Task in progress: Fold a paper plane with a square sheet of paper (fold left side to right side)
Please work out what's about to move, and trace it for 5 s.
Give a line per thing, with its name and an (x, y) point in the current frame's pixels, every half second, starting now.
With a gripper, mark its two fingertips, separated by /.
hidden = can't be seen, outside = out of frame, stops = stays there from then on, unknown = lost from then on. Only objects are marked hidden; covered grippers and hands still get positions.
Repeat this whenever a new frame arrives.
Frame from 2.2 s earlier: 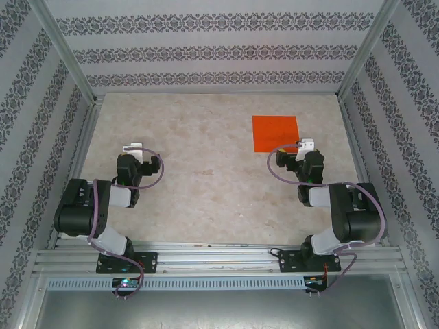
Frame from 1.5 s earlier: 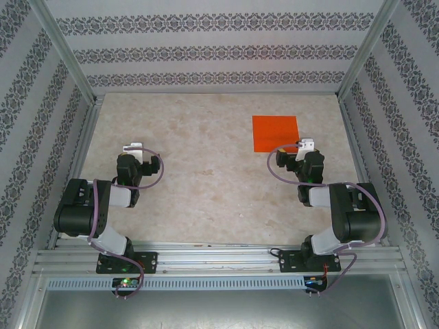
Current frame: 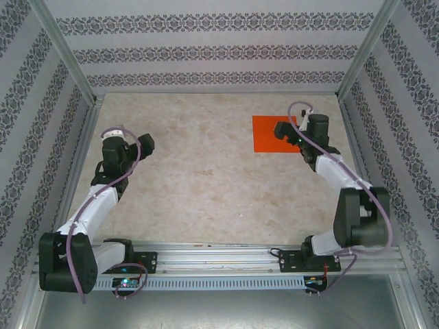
orange paper sheet: (276, 134) (274, 136) (272, 139) (252, 158) (233, 175) stops
robot's left gripper: (126, 146)/(147, 137) (139, 164)/(158, 153) (140, 166)/(158, 155) (139, 166)/(158, 156) (140, 167)/(159, 156) (174, 172)/(181, 167) (208, 179)/(211, 178) (210, 184)/(211, 184) stops
robot's right gripper: (279, 127)/(300, 133) (257, 128)/(275, 136) (251, 136)/(270, 143) (222, 162)/(243, 169) (208, 171)/(229, 179) (228, 148)/(251, 152) (236, 161)/(258, 163) (235, 163)/(256, 165) (233, 165)/(255, 165) (229, 167)/(250, 167) (227, 171)/(246, 171)

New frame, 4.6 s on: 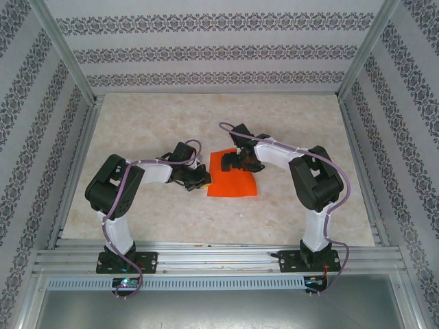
orange paper sheet: (233, 173) (230, 173) (228, 171) (225, 164) (222, 150) (219, 136) (212, 130) (212, 136) (214, 162) (213, 175) (213, 180)
robot's left gripper: (211, 184)/(211, 183) (211, 184)/(212, 183) (206, 180)/(210, 177) (172, 157)/(181, 151) (173, 135)/(183, 137) (191, 126)/(194, 132) (202, 128)/(202, 130) (203, 133)/(203, 133) (203, 158)/(203, 158) (199, 176)/(199, 176) (198, 176)/(199, 175)
robot's right gripper: (227, 168)/(249, 168) (227, 171)/(246, 171) (228, 168)/(237, 168) (226, 160)/(233, 160) (227, 141)/(230, 140) (222, 128)/(223, 126) (216, 122)/(217, 120) (223, 123)/(227, 121) (240, 137)/(250, 139) (233, 167)/(235, 168) (233, 178)/(233, 178)

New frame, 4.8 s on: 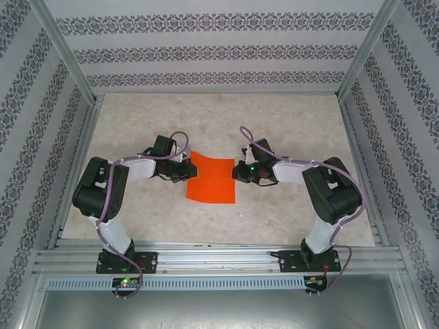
orange paper sheet: (211, 180) (214, 180) (218, 180) stops
robot's left gripper: (199, 175)/(199, 175) (197, 174)/(202, 172) (206, 172)/(212, 169) (215, 174)/(219, 172) (217, 173)/(217, 173) (218, 173)/(218, 173) (218, 173)/(218, 173) (205, 166)/(214, 165) (207, 180)/(217, 179) stops
robot's right gripper: (232, 176)/(232, 176) (233, 178)/(233, 178) (232, 178)/(232, 178) (231, 178)/(231, 178) (232, 174)/(234, 174) (224, 169)/(231, 172) (221, 172)/(222, 173) (225, 175)/(225, 175) (226, 176)/(226, 176) (227, 177)/(229, 177) (241, 167)/(247, 170)

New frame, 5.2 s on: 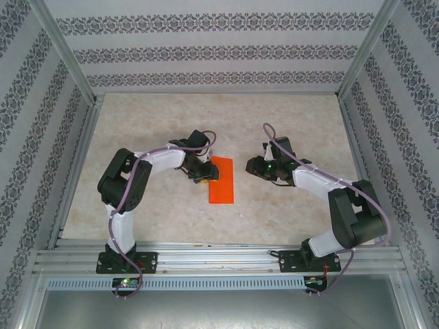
robot's left gripper: (209, 182)/(217, 181) (210, 182)/(218, 181) (210, 183)/(219, 182) (210, 183)/(219, 182) (210, 183)/(219, 182) (210, 183)/(219, 182) (210, 183)/(219, 182) (209, 183)/(220, 182) (219, 173)/(222, 173) (216, 182)/(217, 182) (209, 183)/(209, 183)
robot's right gripper: (247, 168)/(254, 171) (250, 169)/(256, 171) (250, 169)/(256, 171) (250, 169)/(256, 171) (244, 173)/(248, 174) (228, 179)/(228, 179) stops

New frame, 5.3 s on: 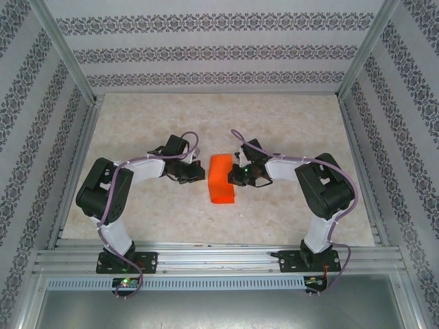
robot's left gripper: (205, 178)/(205, 178) (218, 181)/(218, 181) (216, 185)/(217, 185) (216, 185)/(216, 185) (217, 185)/(217, 185) (216, 186)/(216, 186) (212, 193)/(212, 193) (206, 203)/(206, 203) (207, 196)/(207, 196) (212, 194)/(213, 194) (208, 207)/(208, 207)
robot's right gripper: (229, 182)/(229, 182) (229, 182)/(229, 182) (229, 182)/(229, 182) (224, 171)/(224, 171) (218, 171)/(218, 171) (219, 173)/(219, 173) stops

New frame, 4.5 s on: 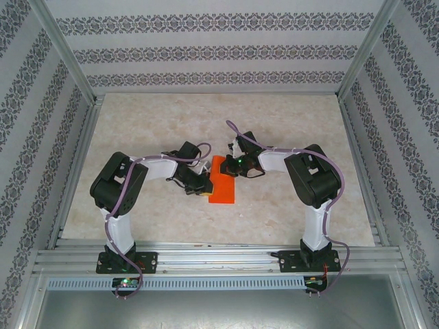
robot's left gripper: (213, 194)/(213, 194) (208, 206)/(208, 206) (206, 194)/(206, 194) (216, 187)/(216, 187) (216, 190)/(216, 190) (216, 190)/(216, 190) (216, 190)/(216, 190) (217, 189)/(217, 189) (221, 177)/(221, 177) (218, 179)/(218, 179) (216, 177)/(216, 177)
robot's right gripper: (221, 172)/(221, 172) (221, 173)/(221, 173) (221, 173)/(221, 173) (221, 173)/(221, 173) (219, 171)/(220, 171) (224, 163)/(224, 163) (222, 191)/(222, 191) (225, 194)/(225, 194) stops

